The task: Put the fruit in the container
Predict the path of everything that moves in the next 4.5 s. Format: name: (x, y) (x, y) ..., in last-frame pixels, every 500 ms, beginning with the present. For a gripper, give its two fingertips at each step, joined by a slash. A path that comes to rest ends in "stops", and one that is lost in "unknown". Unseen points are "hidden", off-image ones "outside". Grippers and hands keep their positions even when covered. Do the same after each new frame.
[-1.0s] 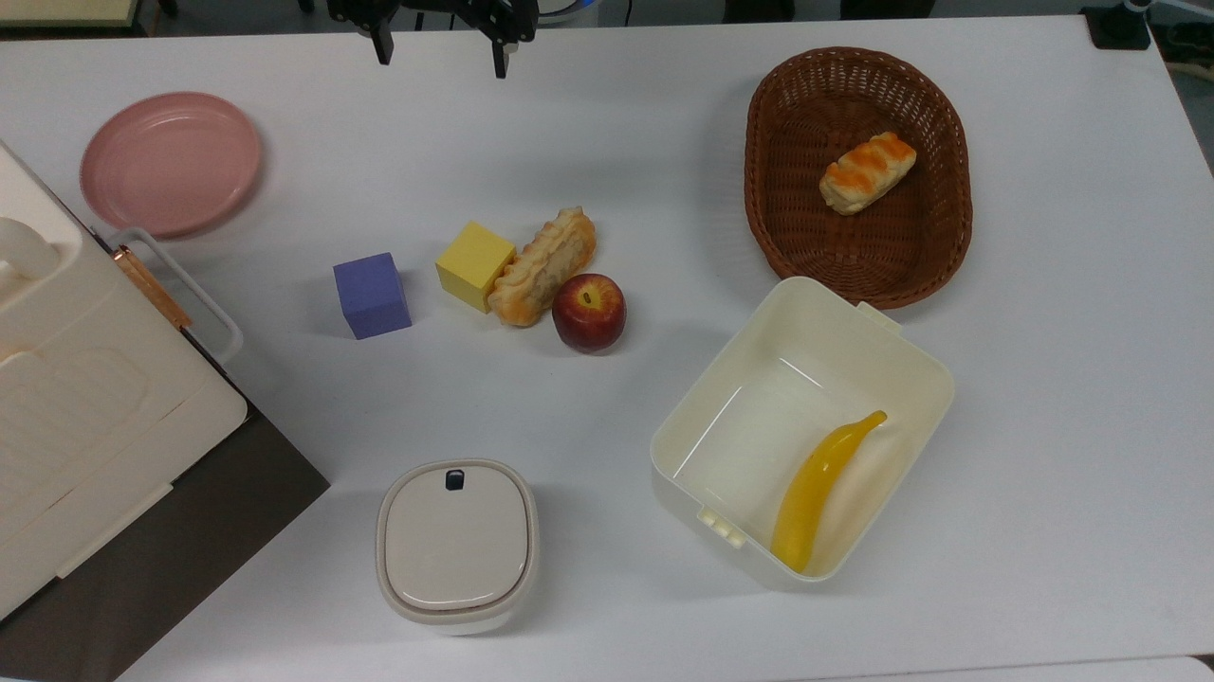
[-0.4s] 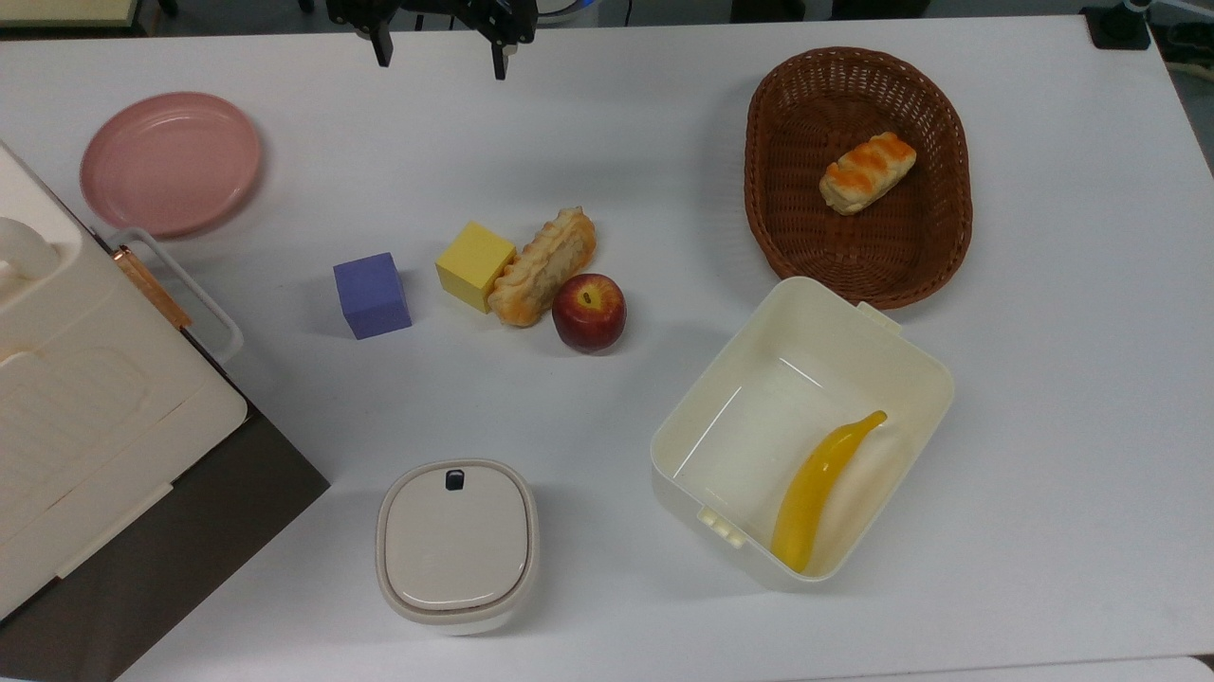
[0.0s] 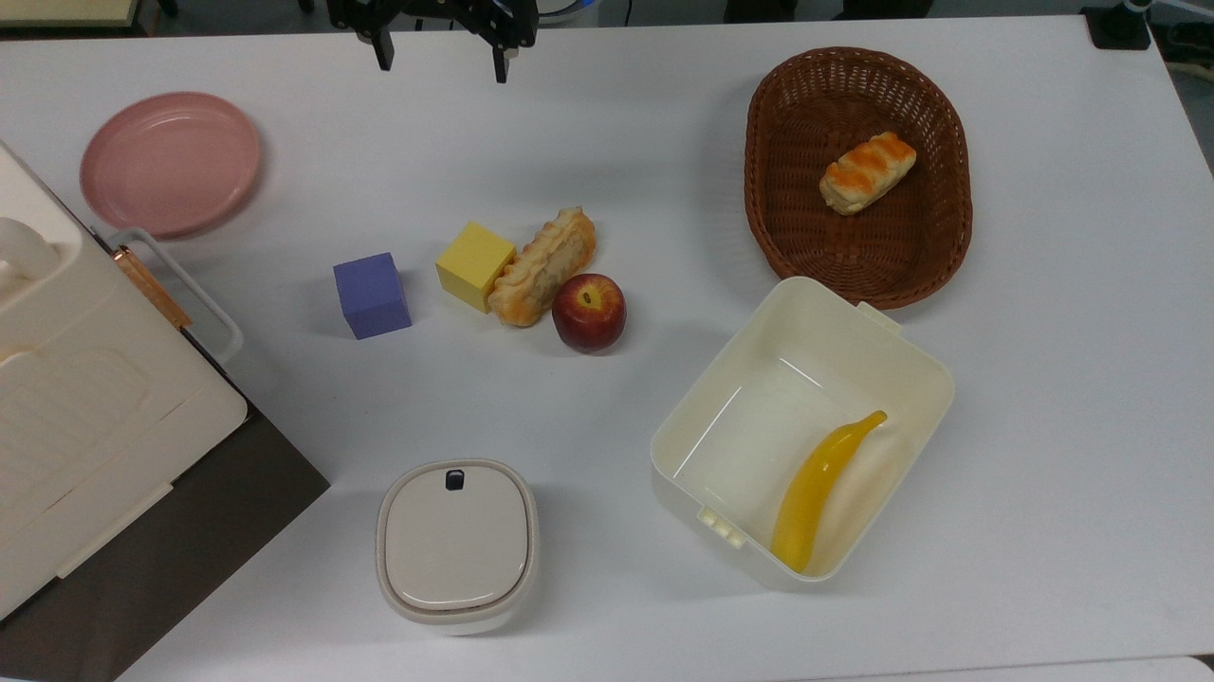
red apple: (588, 313) (588, 313) (588, 313) (588, 313) (593, 311) (601, 312) (633, 289) (675, 279) (744, 365) (751, 457)
cream plastic container: (801, 432) (801, 432) (801, 432) (801, 432) (801, 432) (801, 432) (801, 432) (801, 432) (791, 433) (772, 436)
gripper: (393, 62)/(498, 73) (426, 86)/(528, 94) (506, 192)/(602, 192) (545, 278)/(626, 249) (563, 317)/(637, 283) (571, 324)/(632, 295) (596, 293)/(669, 274) (624, 263)/(708, 242) (697, 323)/(784, 300) (691, 321)/(789, 295)

